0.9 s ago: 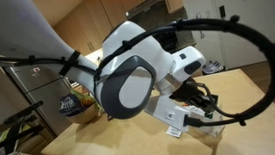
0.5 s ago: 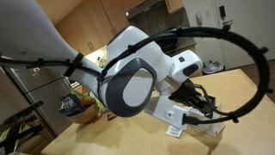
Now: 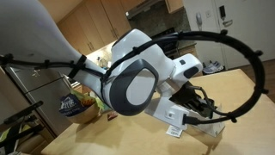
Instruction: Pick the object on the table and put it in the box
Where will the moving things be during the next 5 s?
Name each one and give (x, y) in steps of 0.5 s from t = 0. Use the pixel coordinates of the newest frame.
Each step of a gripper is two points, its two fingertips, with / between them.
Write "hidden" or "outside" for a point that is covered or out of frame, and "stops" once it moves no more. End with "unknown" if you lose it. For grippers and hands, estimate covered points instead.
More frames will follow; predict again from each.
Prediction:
gripper: (206, 114)/(206, 114) (204, 115)/(204, 115) (203, 114)/(202, 114) (203, 113)/(203, 113) (200, 115)/(199, 115) (208, 117)/(200, 114) (222, 121)/(197, 112) (224, 108)/(200, 102) (210, 101)/(203, 99) (207, 101)/(207, 101) (209, 102)/(208, 102)

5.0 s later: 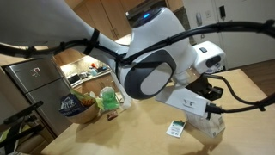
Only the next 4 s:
white Tazo tea box: (205, 118) (205, 118) (206, 119) (209, 121) (217, 124) (226, 127) (229, 128) stops
gripper: (209, 102)/(208, 102) (209, 103)/(209, 103) (204, 104)/(203, 104) (207, 108)/(207, 108) (217, 112)/(213, 110) (227, 114)/(206, 108) (235, 109)/(205, 102) (238, 90)/(207, 87) (206, 76)/(183, 77)

